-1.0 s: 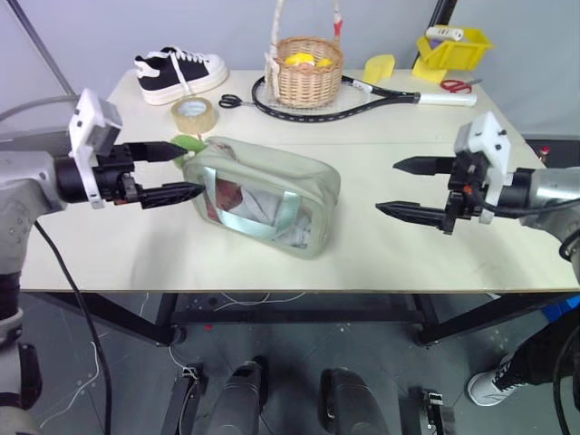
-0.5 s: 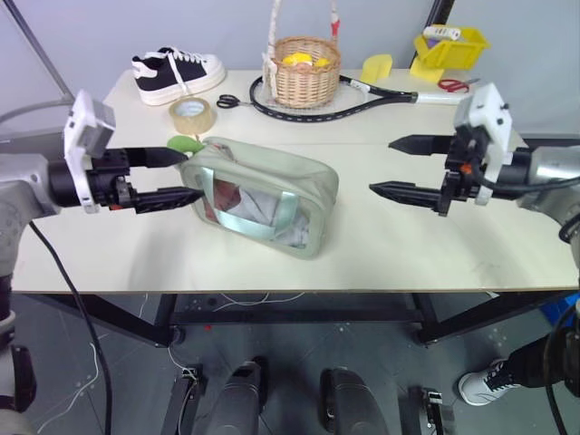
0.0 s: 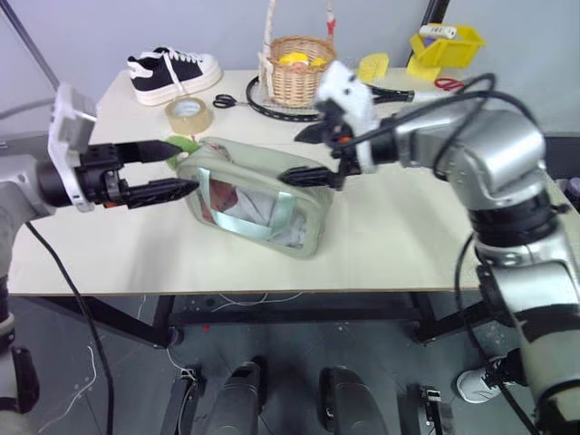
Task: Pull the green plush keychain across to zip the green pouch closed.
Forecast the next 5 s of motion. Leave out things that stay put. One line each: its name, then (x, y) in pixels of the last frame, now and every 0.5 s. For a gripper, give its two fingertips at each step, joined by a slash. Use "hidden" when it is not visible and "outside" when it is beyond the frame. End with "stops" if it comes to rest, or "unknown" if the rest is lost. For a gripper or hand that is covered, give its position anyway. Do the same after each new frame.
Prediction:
green zip pouch: (255, 197) (258, 197) (278, 195) (292, 197) (306, 199) (306, 198) (306, 197) (306, 196) (307, 196) (308, 195) (317, 198)
green plush keychain: (181, 151) (181, 154) (197, 166) (212, 171) (227, 176) (225, 172) (243, 156) (277, 140) (288, 149) (298, 158) (310, 157)
left gripper: (184, 150)/(200, 185) (183, 154)/(199, 190) (190, 154)/(205, 190) (198, 154)/(213, 191) (207, 155)/(220, 191) (211, 161)/(222, 184) (240, 159)/(245, 165) (264, 145)/(269, 150) (251, 165)/(256, 171) (237, 186)/(242, 191) (247, 187)/(253, 191)
right gripper: (294, 139)/(276, 178) (272, 161)/(264, 184) (300, 168)/(293, 189) (336, 171)/(328, 199) (372, 174)/(363, 210) (372, 185)/(366, 196) (371, 185)/(365, 195) (370, 183)/(363, 197) (371, 177)/(361, 198) (372, 170)/(359, 200) (318, 151)/(311, 163)

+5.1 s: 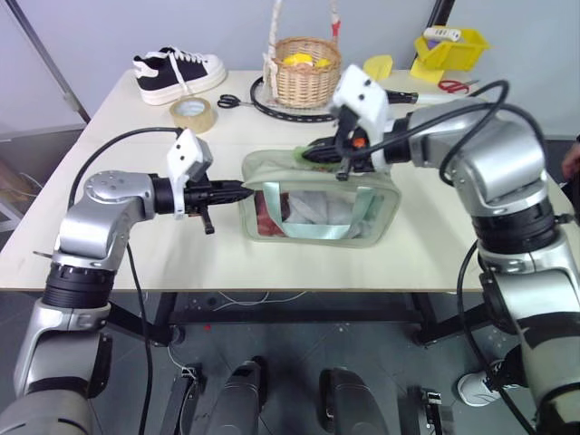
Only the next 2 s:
green zip pouch: (319, 198) (320, 199) (309, 212) stops
green plush keychain: (313, 157) (459, 158) (388, 257) (390, 251) (391, 243)
left gripper: (249, 187)/(255, 191) (246, 188)/(251, 193) (237, 191)/(241, 196) (237, 191)/(244, 199) (237, 190)/(247, 201)
right gripper: (307, 147)/(302, 156) (451, 151)/(458, 160) (379, 253)/(382, 262) (401, 221)/(389, 240) (423, 188)/(395, 217)

